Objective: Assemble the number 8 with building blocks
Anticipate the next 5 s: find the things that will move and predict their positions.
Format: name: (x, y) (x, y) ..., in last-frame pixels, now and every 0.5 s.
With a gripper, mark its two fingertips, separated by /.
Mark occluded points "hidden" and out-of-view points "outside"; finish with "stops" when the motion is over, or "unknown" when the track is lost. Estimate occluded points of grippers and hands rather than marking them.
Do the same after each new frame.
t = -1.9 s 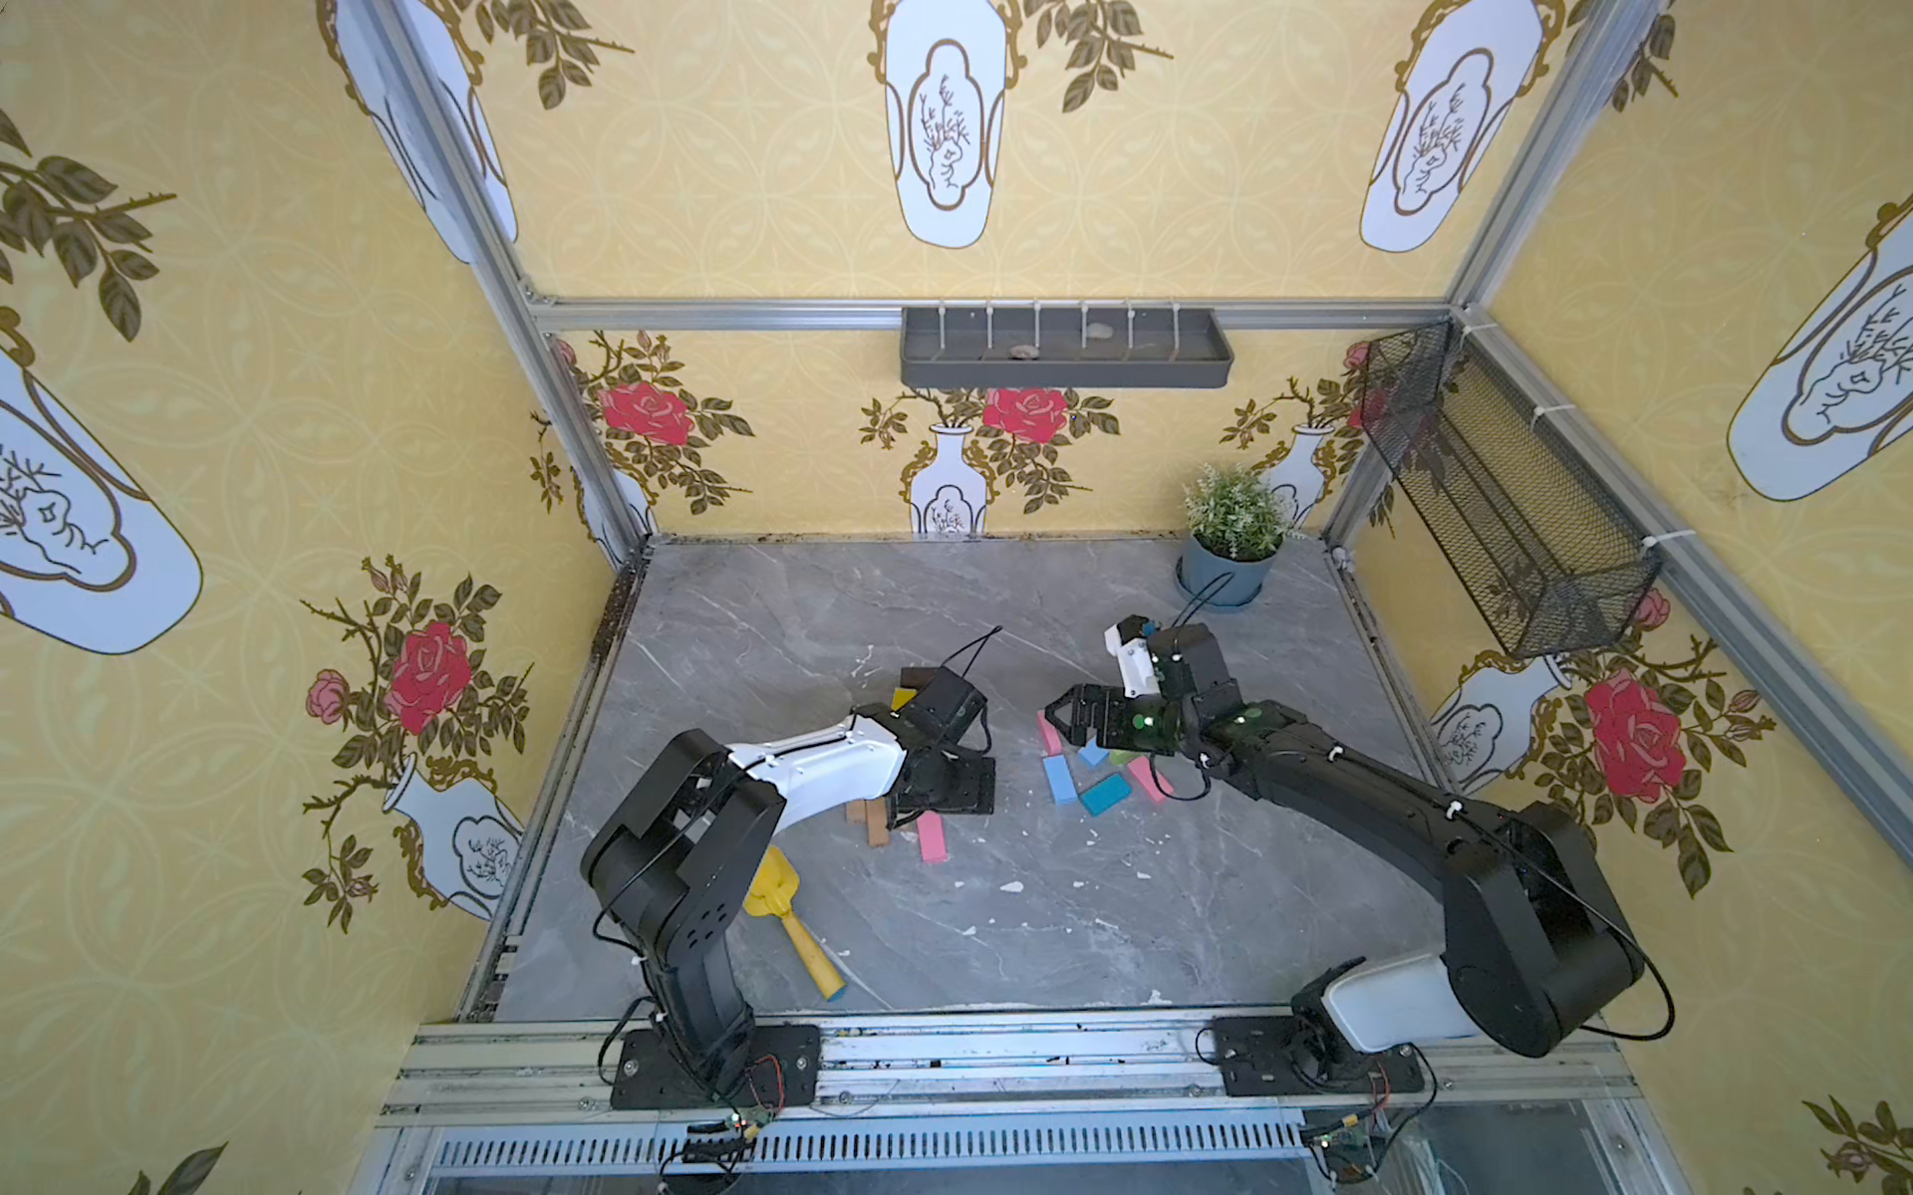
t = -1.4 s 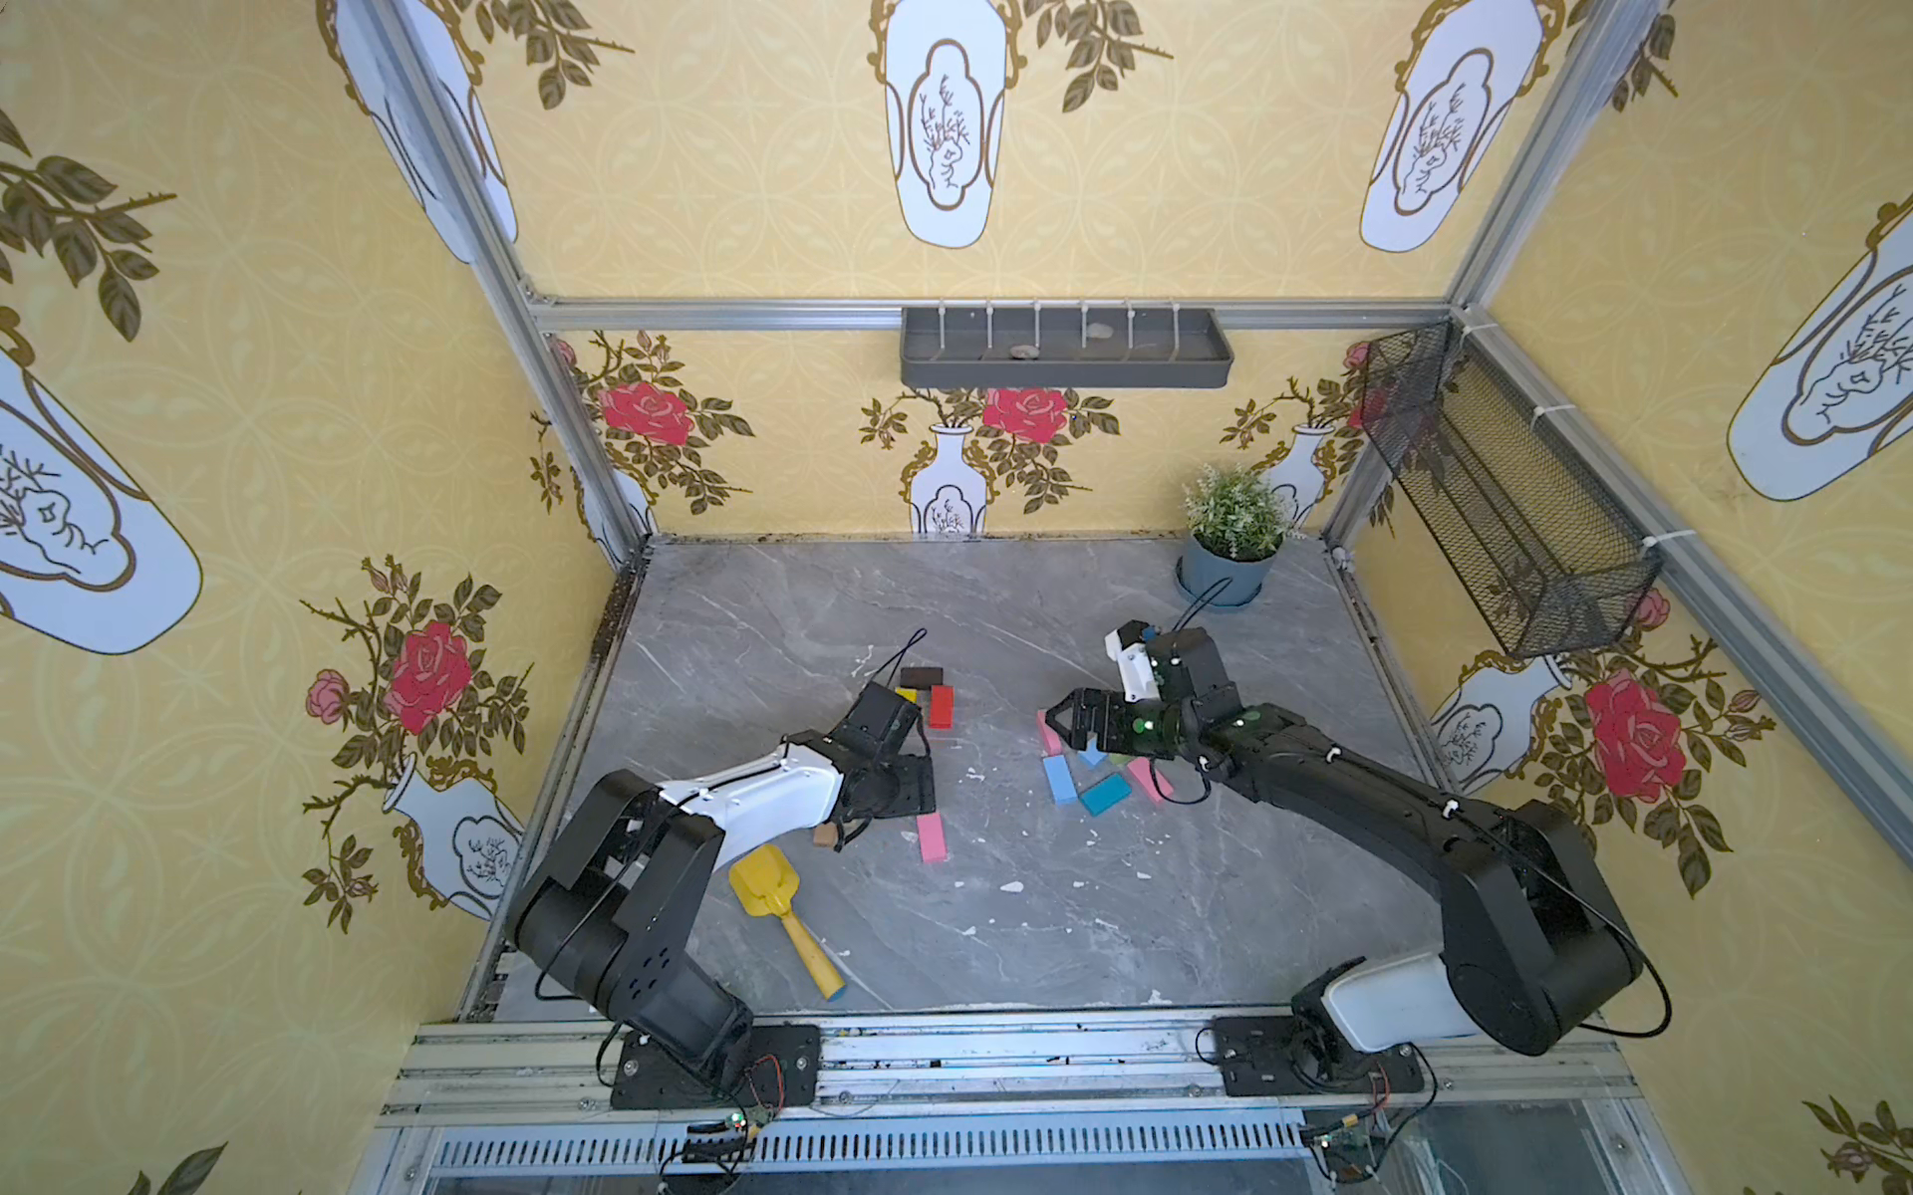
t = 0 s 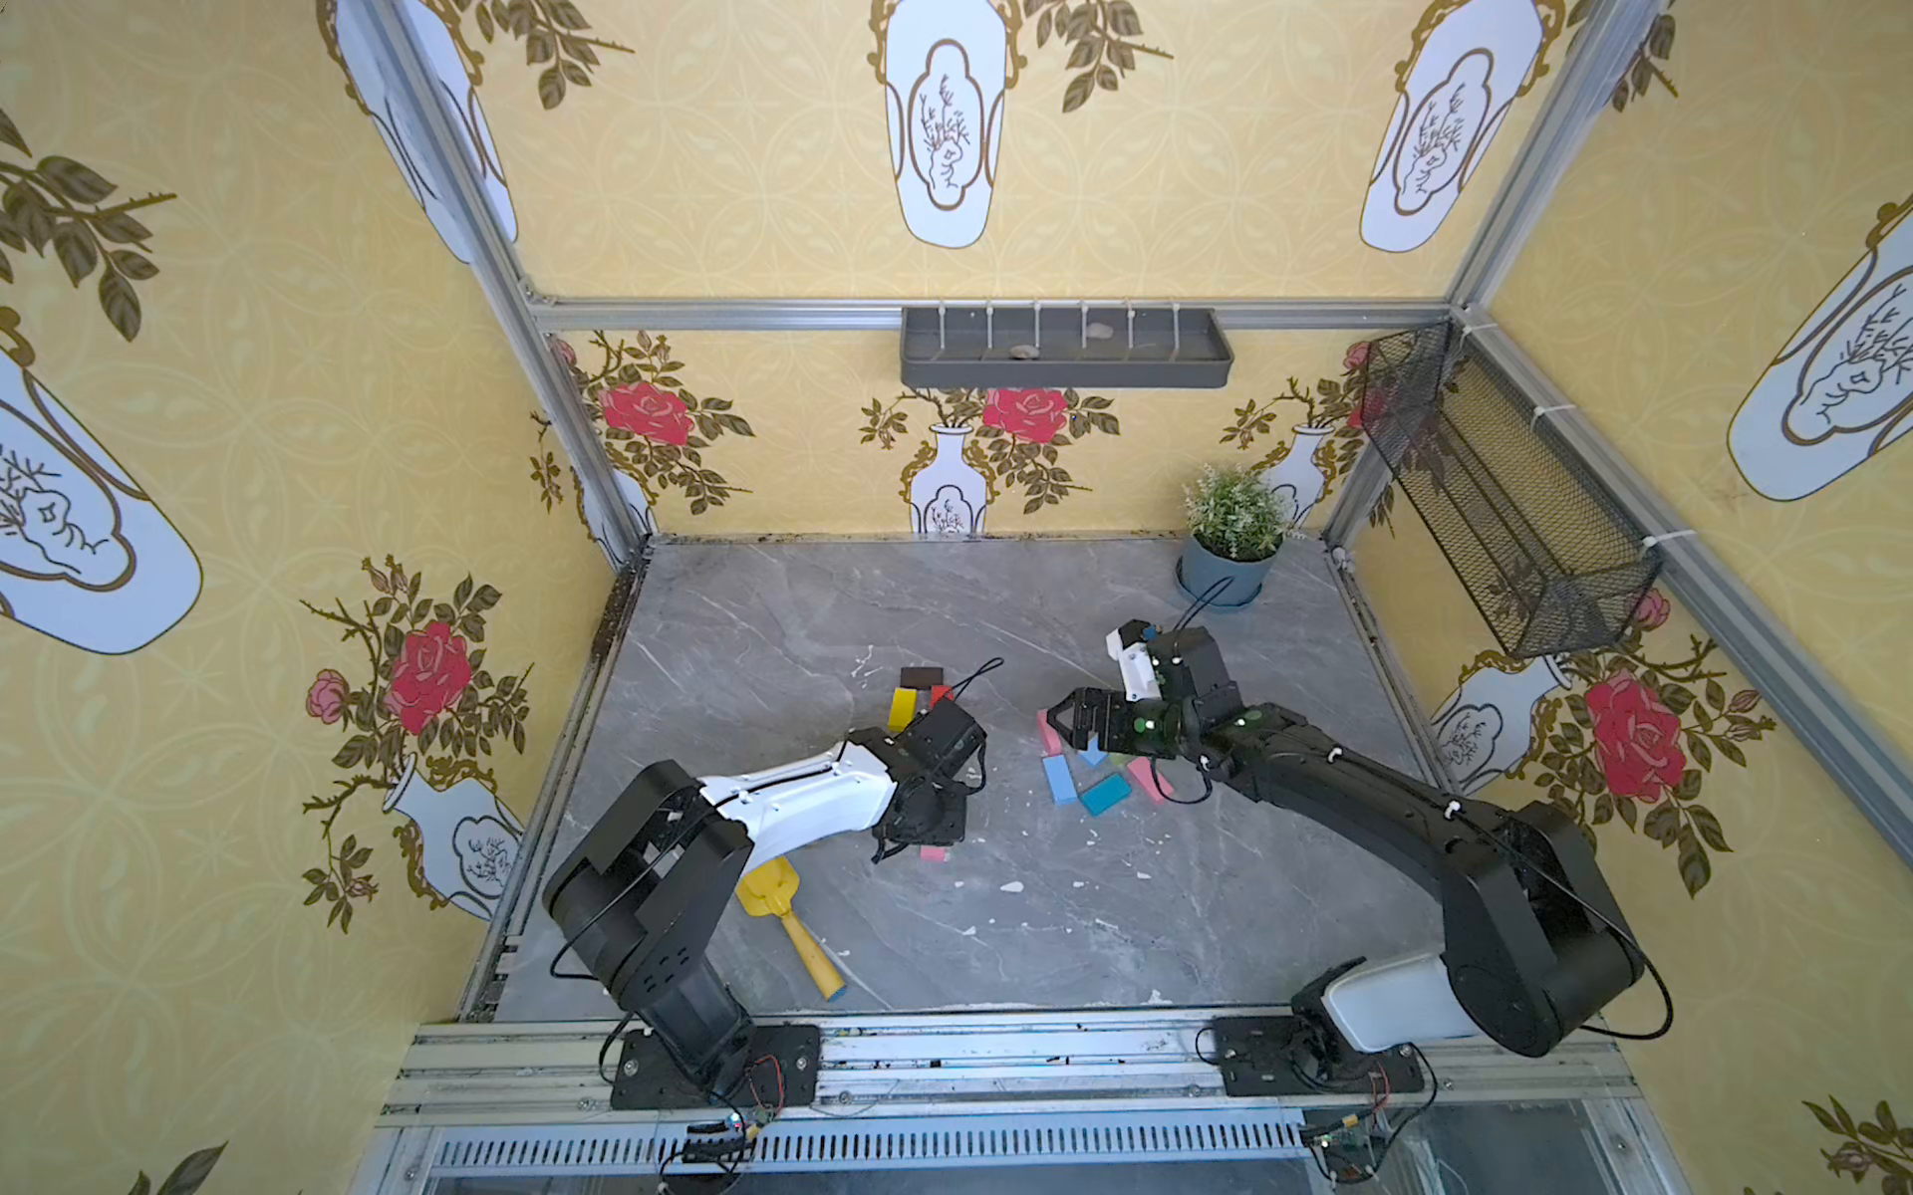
pink block: (936, 836) (936, 835) (936, 834) hidden hidden hidden hidden hidden (936, 765) (936, 765) hidden
robot's left gripper: (925, 827)/(946, 828) (903, 795)/(931, 792) (809, 739)/(882, 722) (786, 748)/(866, 734) (787, 758)/(867, 746) stops
robot's right gripper: (1051, 716)/(1105, 720) (1047, 722)/(1101, 723) (951, 805)/(993, 757) (917, 846)/(942, 783) (919, 861)/(939, 796) (917, 846)/(934, 801) (921, 795)/(953, 768) (910, 755)/(953, 741) (906, 753)/(961, 746) (895, 763)/(946, 760) (902, 764)/(952, 764)

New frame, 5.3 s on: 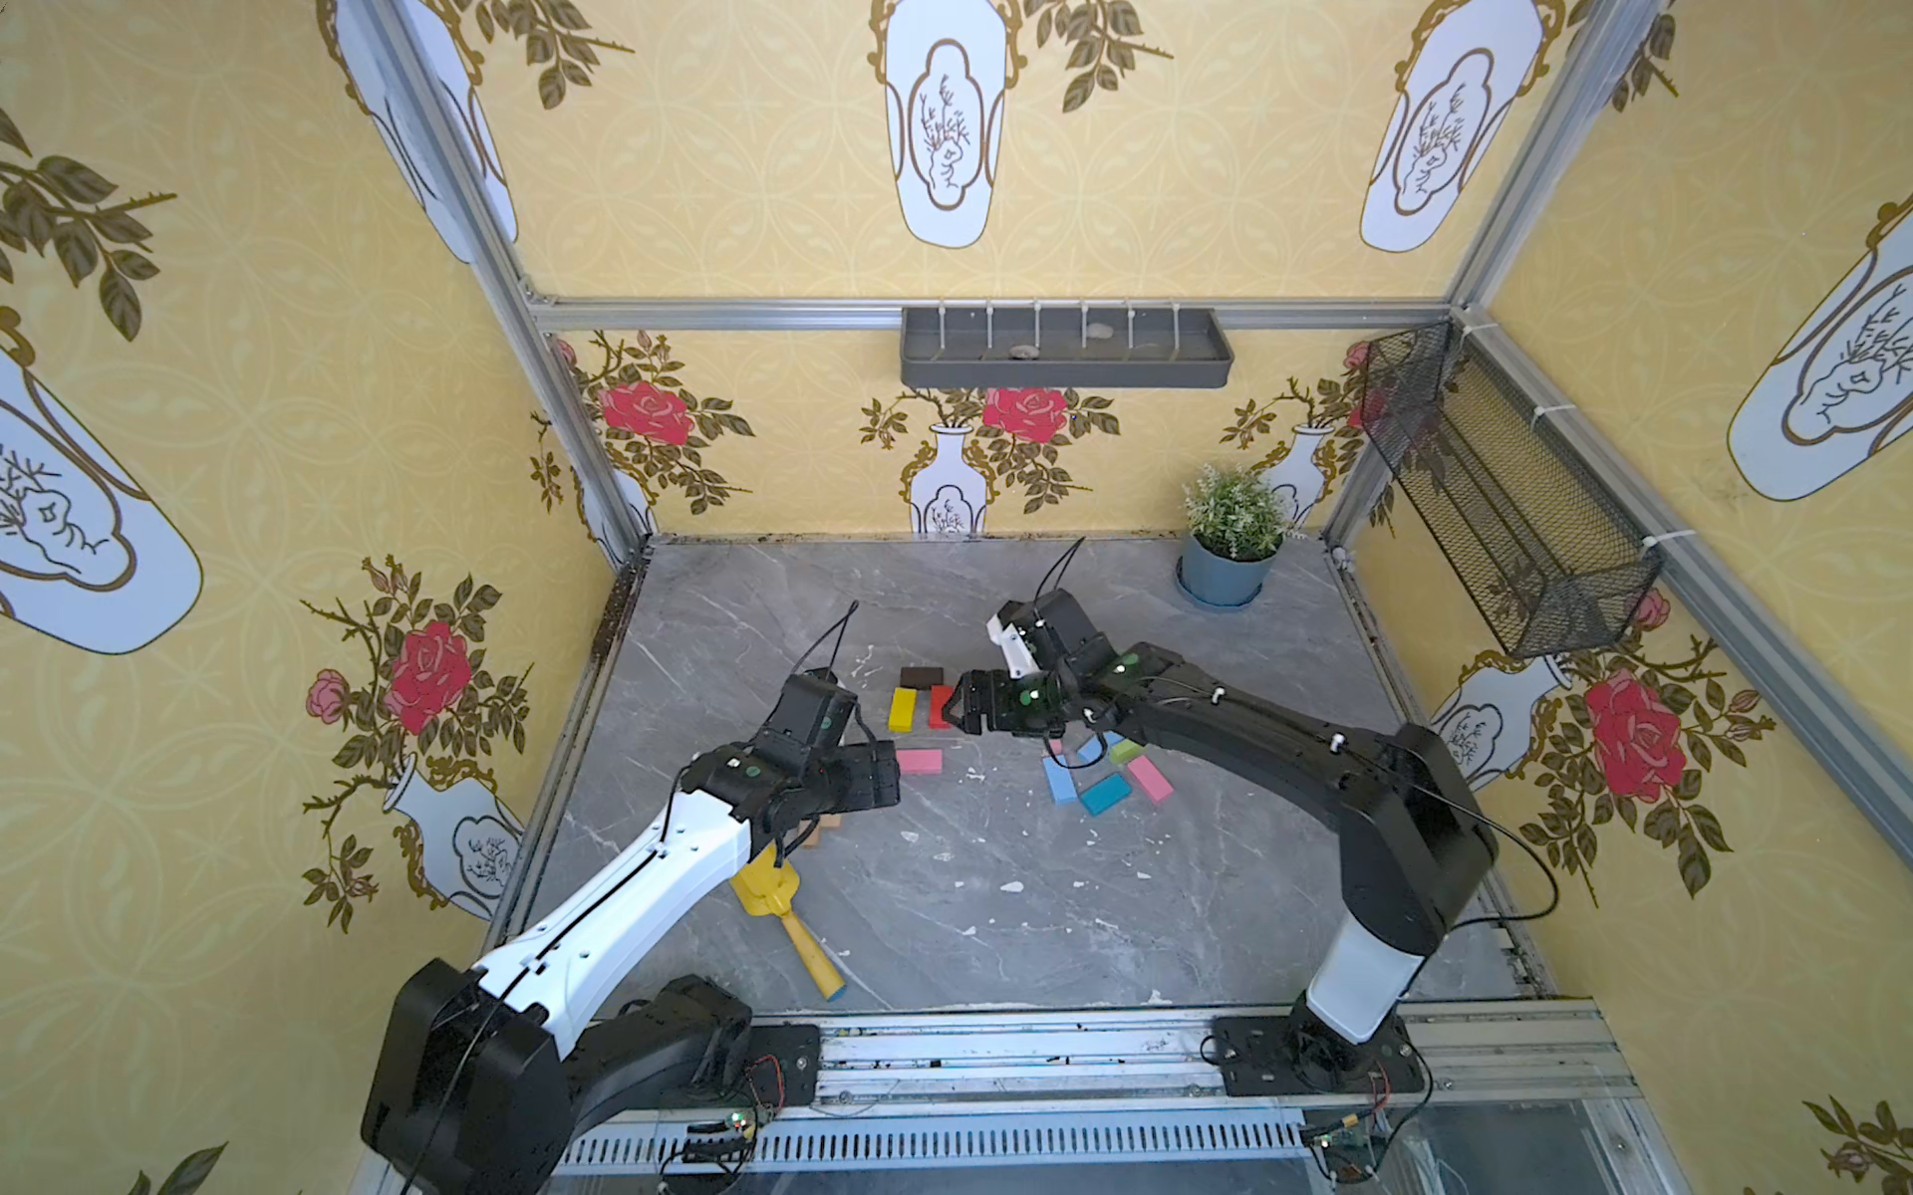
robot's left gripper: (826, 781)/(898, 772) (875, 766)/(947, 768) (888, 763)/(954, 765) (892, 765)/(952, 765) (892, 765)/(946, 765) (897, 760)/(941, 760) (902, 749)/(946, 749) (901, 744)/(944, 743) (898, 741)/(946, 740) (887, 740)/(943, 738) (801, 762)/(871, 753)
robot's right gripper: (946, 712)/(1000, 714) (1056, 691)/(1115, 703) (1064, 706)/(1123, 719) stops

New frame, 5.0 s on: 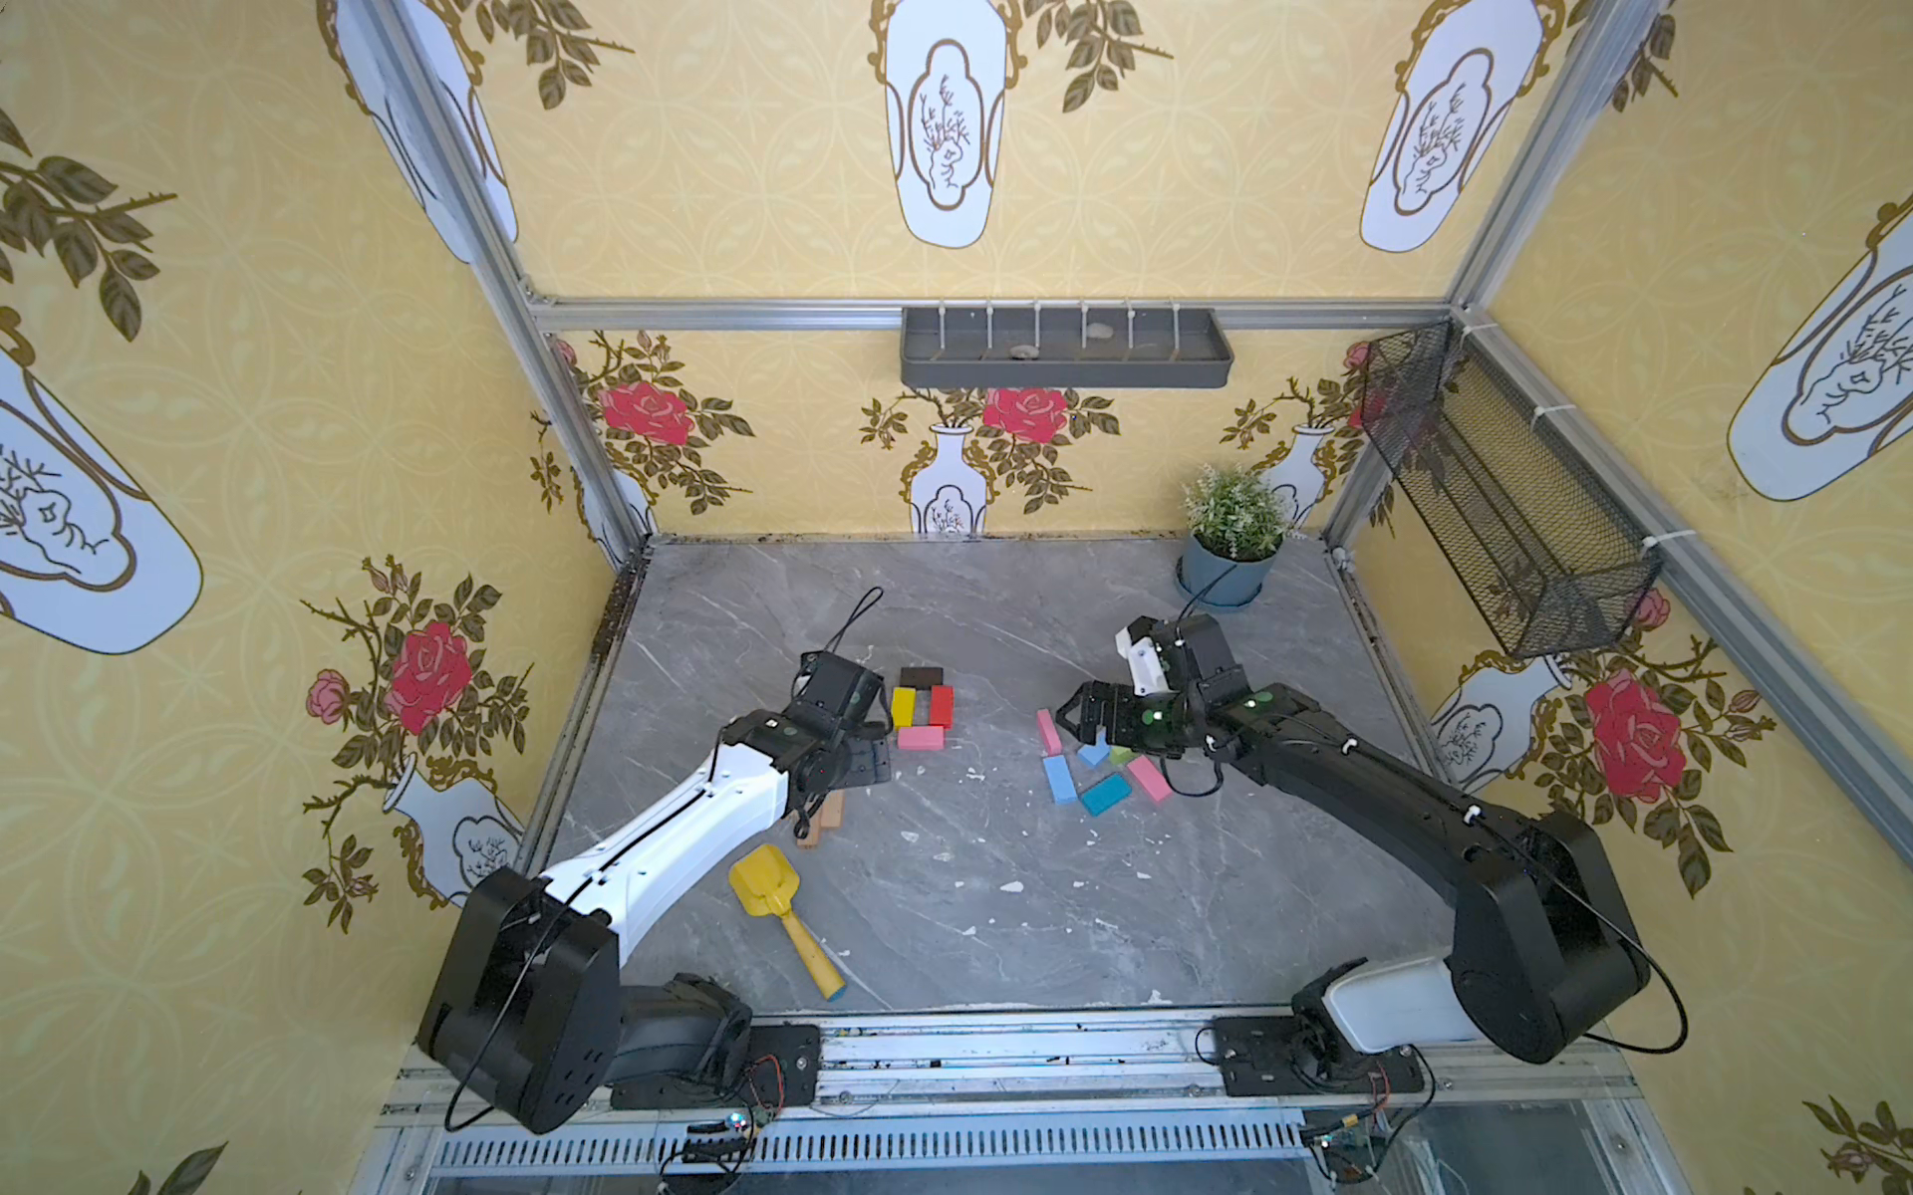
wooden block: hidden hidden (798, 798) (800, 796) (821, 796) (865, 798) (900, 799) (899, 792) stops
robot's left gripper: (801, 762)/(871, 753) (758, 793)/(820, 778) (772, 781)/(819, 771) (786, 781)/(810, 775) (792, 762)/(808, 758) (868, 762)/(886, 761) (895, 785)/(913, 785) (893, 775)/(909, 775) stops

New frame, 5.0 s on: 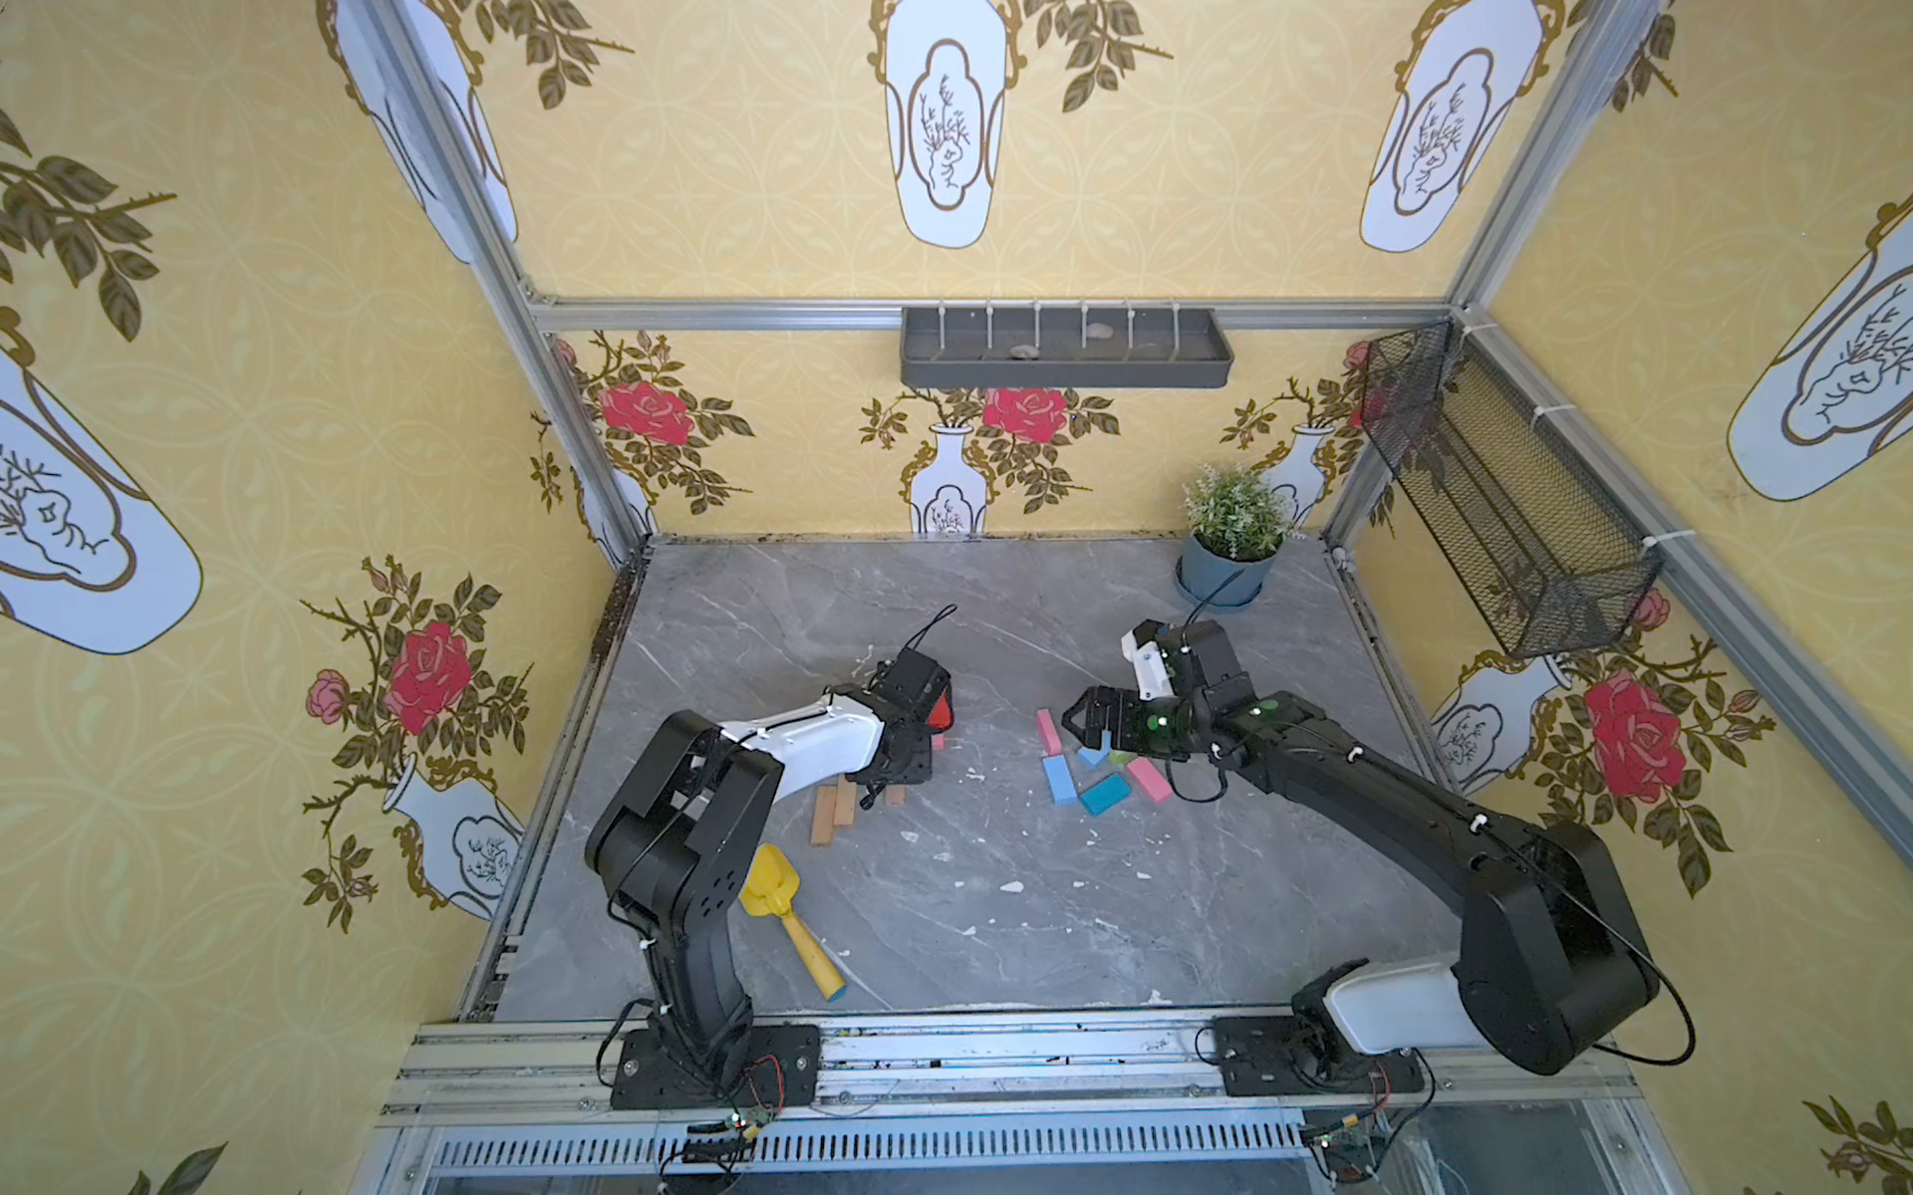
wooden block: (846, 798) (846, 798) (846, 798) (846, 798) (846, 798) (849, 798) (859, 780) (916, 782) (939, 786) stops
robot's left gripper: (880, 767)/(910, 766) (866, 744)/(910, 741) (827, 776)/(876, 774) (834, 775)/(879, 773) (836, 774)/(872, 773) (843, 776)/(861, 776) (845, 755)/(864, 754) (917, 754)/(936, 755) (935, 764)/(953, 765) stops

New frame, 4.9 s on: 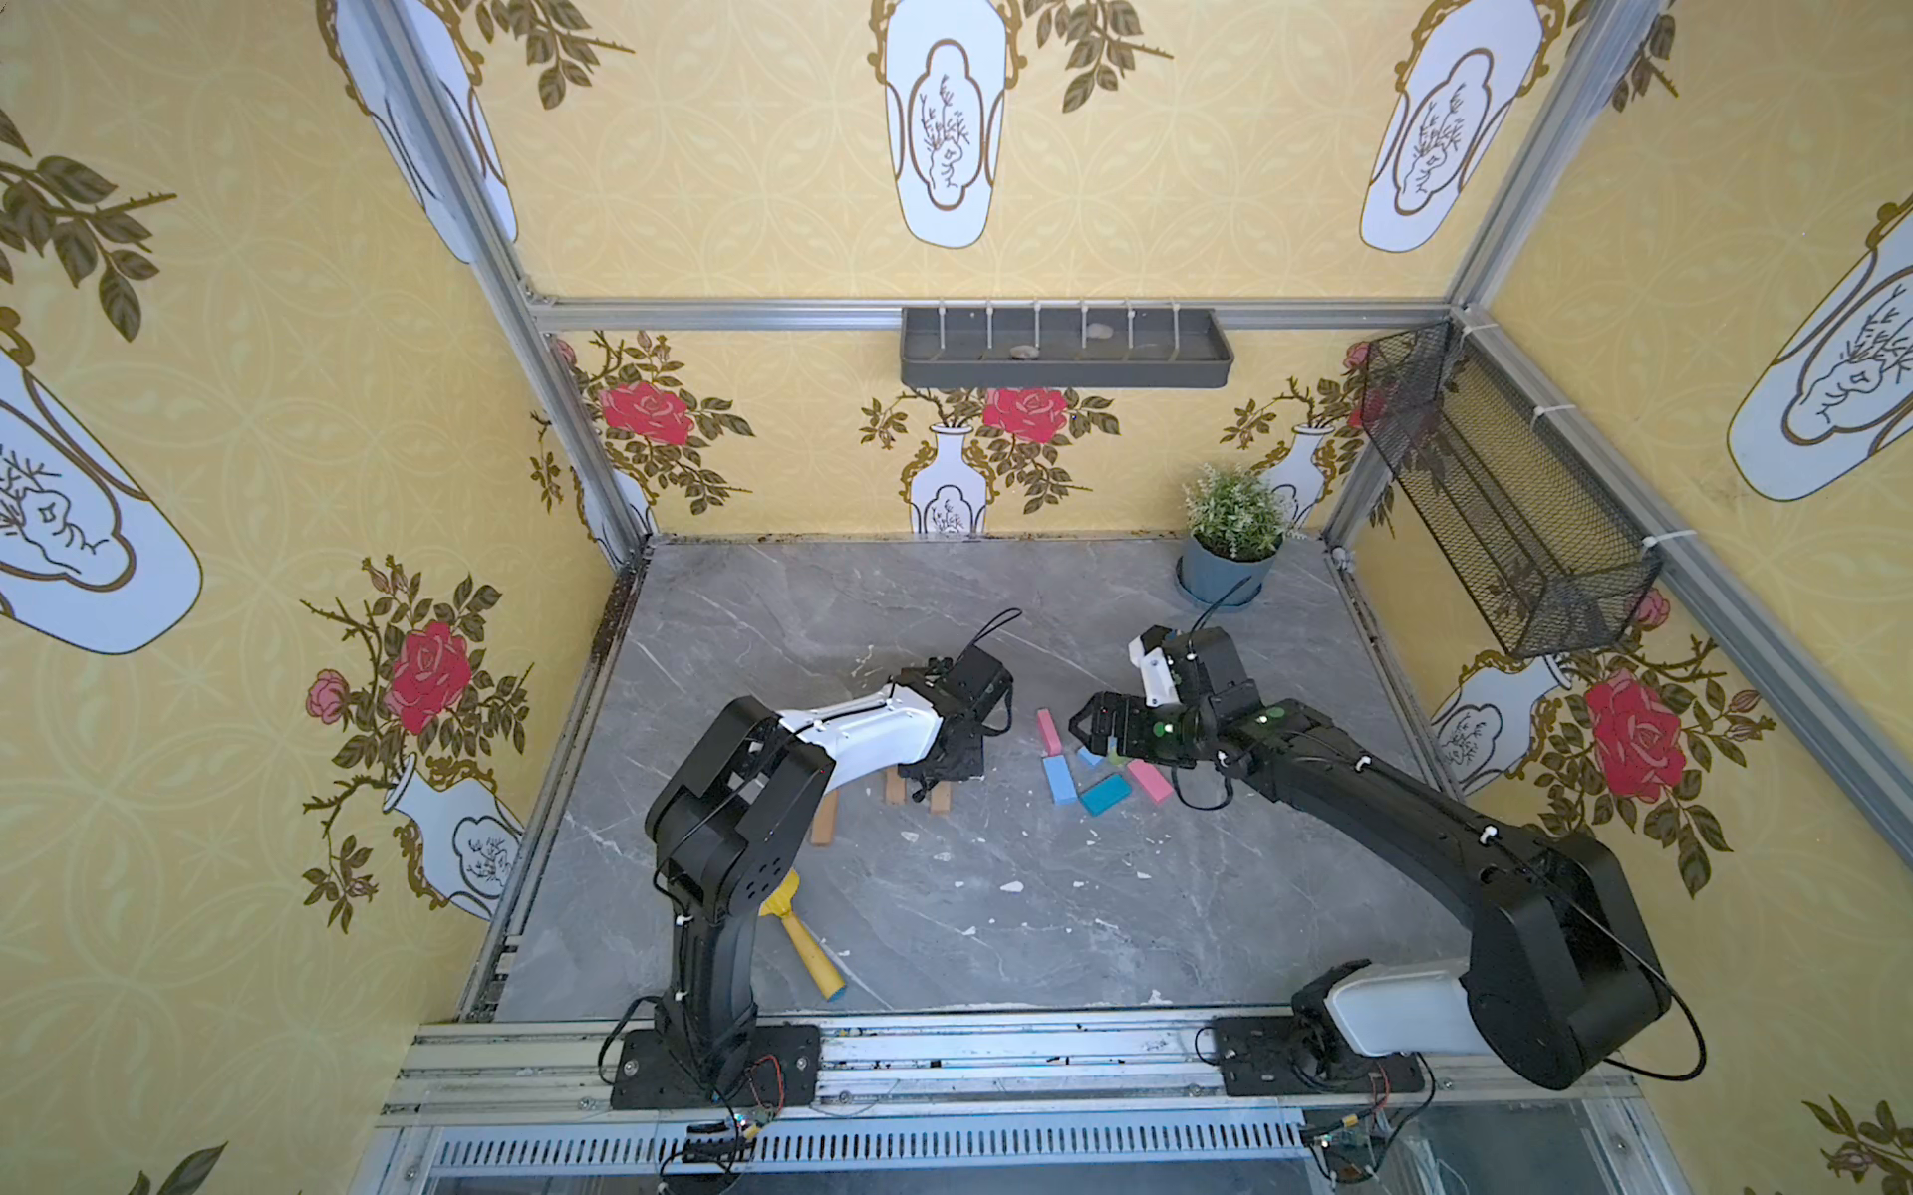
robot's left gripper: (933, 762)/(951, 762) (932, 757)/(950, 757) (932, 754)/(949, 753) (931, 752)/(950, 752) (923, 757)/(949, 756) (914, 735)/(950, 732) (808, 749)/(884, 734) (752, 777)/(832, 750) stops
robot's right gripper: (1073, 726)/(1131, 733) (1074, 727)/(1132, 735) (1074, 727)/(1132, 735) (1074, 727)/(1132, 735) (1073, 728)/(1131, 735) (1072, 729)/(1129, 736) (982, 736)/(1045, 729) (923, 754)/(989, 745) (913, 759)/(969, 753) stops

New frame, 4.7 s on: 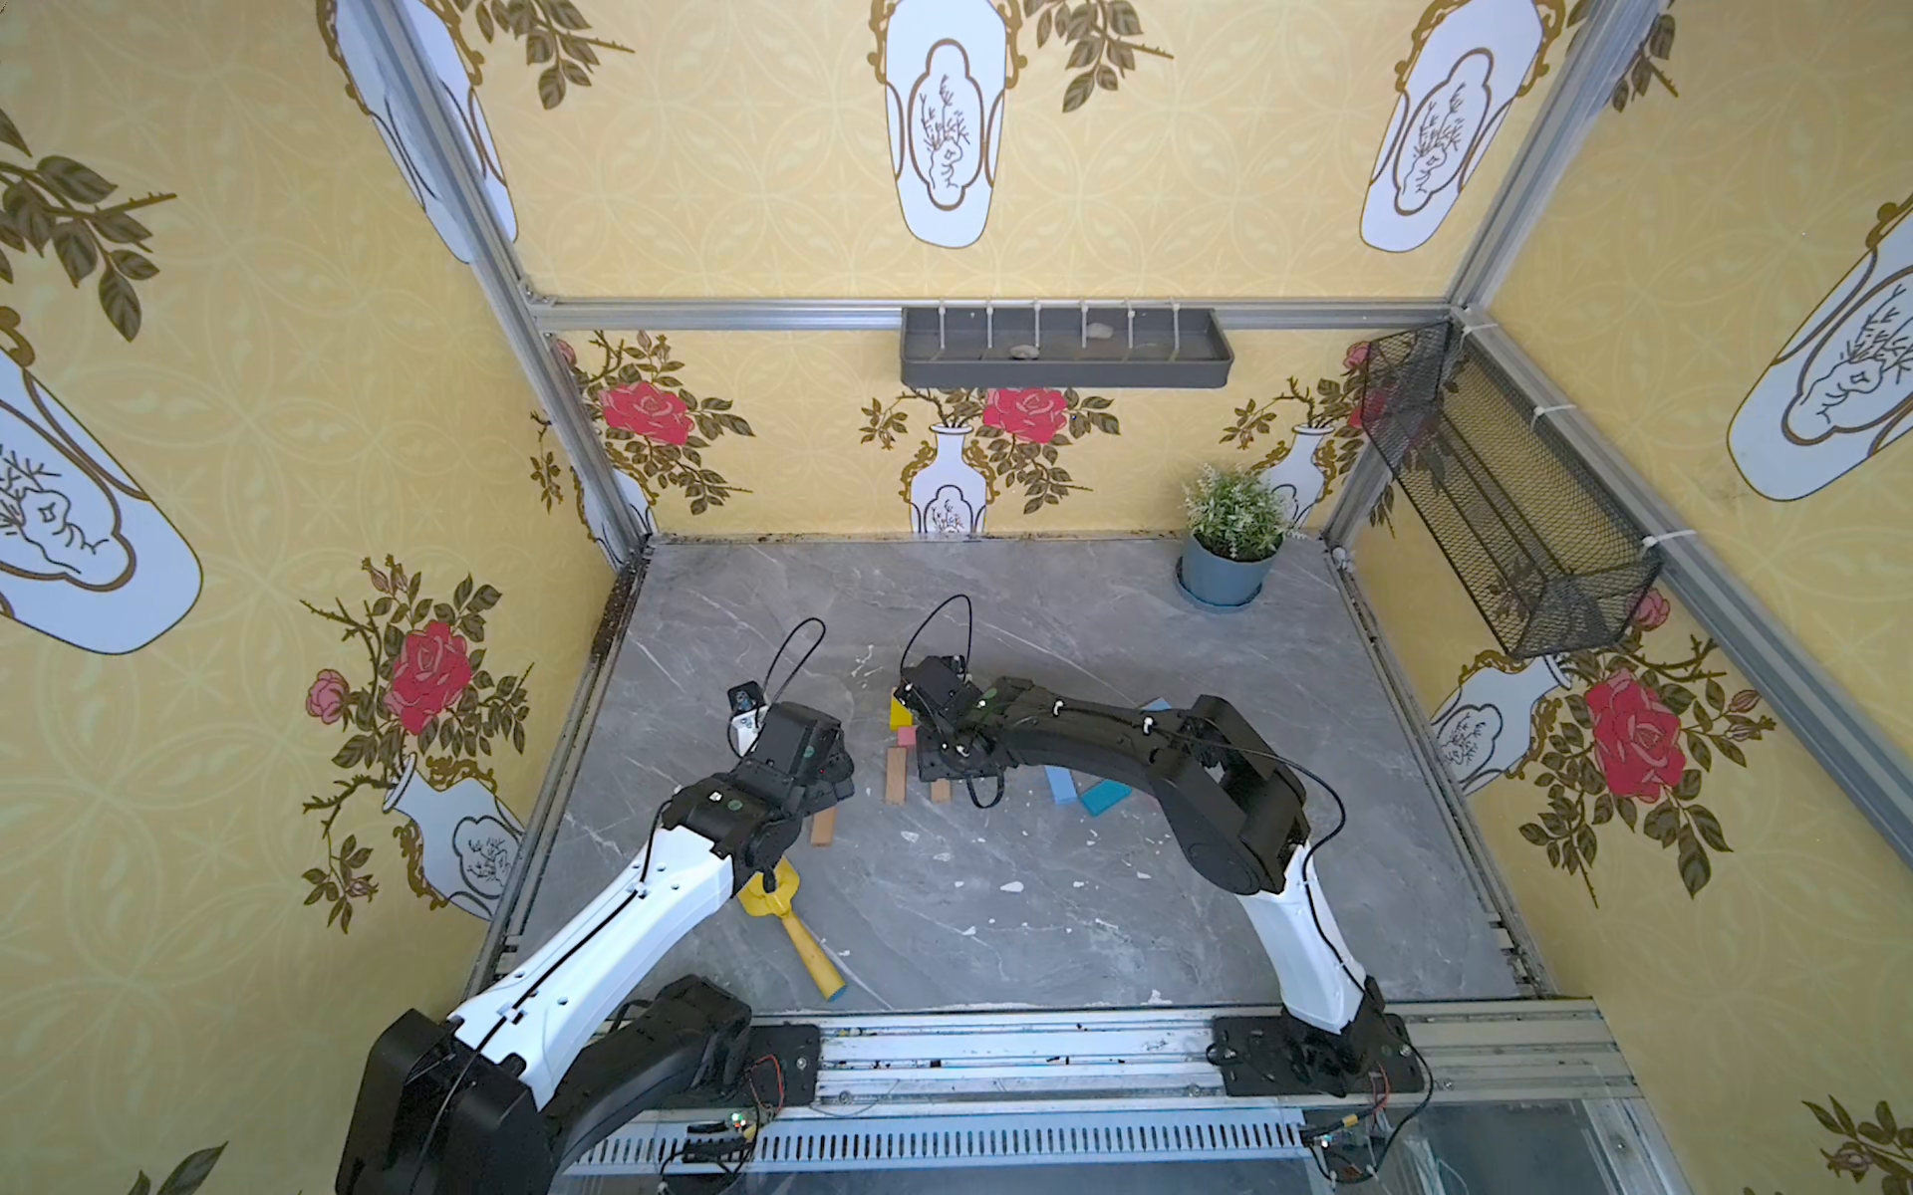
robot's left gripper: (750, 787)/(826, 758) (754, 800)/(827, 769) (783, 811)/(844, 790) (800, 818)/(844, 807) (816, 816)/(837, 811) (837, 819)/(854, 813) (869, 832)/(884, 821) (882, 838)/(895, 824) (900, 841)/(916, 820) (879, 829)/(923, 771) (791, 783)/(855, 734)
robot's right gripper: (924, 755)/(964, 751) (916, 741)/(980, 732) (950, 740)/(1015, 715) (971, 743)/(1036, 718) (979, 746)/(1041, 721) (992, 744)/(1053, 718) (1012, 743)/(1073, 720) (1017, 744)/(1077, 723) (1022, 746)/(1082, 725) (1023, 750)/(1083, 728) (962, 815)/(1018, 794)

